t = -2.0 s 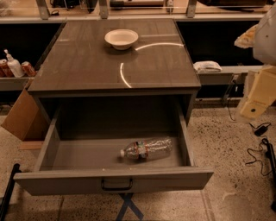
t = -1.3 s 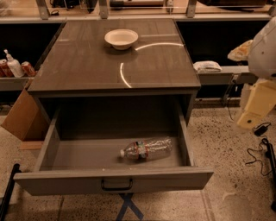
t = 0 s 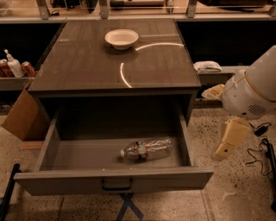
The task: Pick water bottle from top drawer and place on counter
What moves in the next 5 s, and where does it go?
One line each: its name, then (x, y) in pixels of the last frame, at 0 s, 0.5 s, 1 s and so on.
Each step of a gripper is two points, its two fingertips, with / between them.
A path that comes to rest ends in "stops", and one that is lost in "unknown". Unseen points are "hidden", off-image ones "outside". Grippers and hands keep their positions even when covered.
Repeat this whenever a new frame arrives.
robot gripper with yellow fingers: (202, 95)/(217, 159) (186, 107)/(197, 165) (180, 114)/(190, 168) (177, 113)/(188, 167) (173, 113)/(184, 165) (169, 112)/(181, 164) (163, 112)/(174, 162) (158, 112)/(168, 161) (154, 114)/(164, 162) (152, 116)/(161, 162) (151, 119)/(160, 163)

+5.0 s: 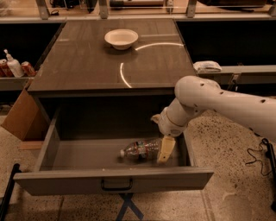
clear plastic water bottle: (147, 149) (147, 149) (147, 149) (148, 148) (151, 145) (157, 132) (159, 123) (159, 110) (159, 79) (157, 77) (152, 69)
robot gripper with yellow fingers: (151, 119)/(160, 163) (149, 123)/(157, 162) (146, 131)/(153, 160) (147, 136)/(151, 156) (149, 136)/(154, 151) (157, 122)/(162, 140) (160, 113)/(166, 132) (160, 99)/(165, 118) (159, 68)/(165, 88) (157, 65)/(163, 85) (151, 58)/(157, 77)

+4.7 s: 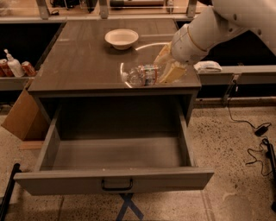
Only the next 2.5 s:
clear plastic water bottle: (154, 75) (151, 67) (147, 63) (144, 61) (140, 59) (141, 59)
robot gripper with yellow fingers: (154, 63)/(160, 82) (150, 56)/(155, 74) (147, 53)/(151, 70) (144, 51)/(147, 68) (141, 50)/(143, 66) (142, 46)/(142, 67)

